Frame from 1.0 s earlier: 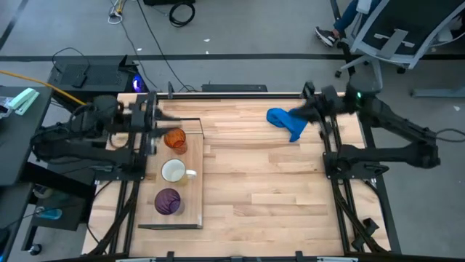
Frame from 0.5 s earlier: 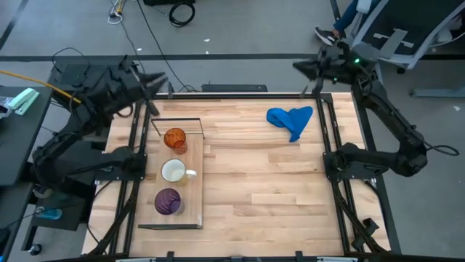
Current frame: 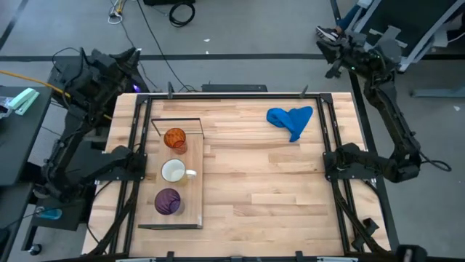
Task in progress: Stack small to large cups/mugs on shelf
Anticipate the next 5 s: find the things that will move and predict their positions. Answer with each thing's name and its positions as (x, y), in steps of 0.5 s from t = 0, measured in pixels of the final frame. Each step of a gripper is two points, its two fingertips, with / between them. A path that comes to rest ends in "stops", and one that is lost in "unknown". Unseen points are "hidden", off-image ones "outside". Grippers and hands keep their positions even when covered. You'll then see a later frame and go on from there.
robot's left gripper: (137, 49)/(141, 51) (131, 51)/(135, 53) (122, 75)/(126, 77) (120, 86)/(124, 88) (119, 92)/(122, 94) (122, 92)/(126, 94) (134, 93)/(137, 94) (136, 95)/(140, 96) stops
robot's right gripper: (315, 42)/(316, 41) (328, 49)/(328, 49) (332, 75)/(333, 75) (335, 86)/(336, 85) (336, 93)/(336, 93) (335, 90)/(335, 89) (323, 94)/(323, 94) (321, 96)/(321, 96) (319, 98)/(319, 98) stops

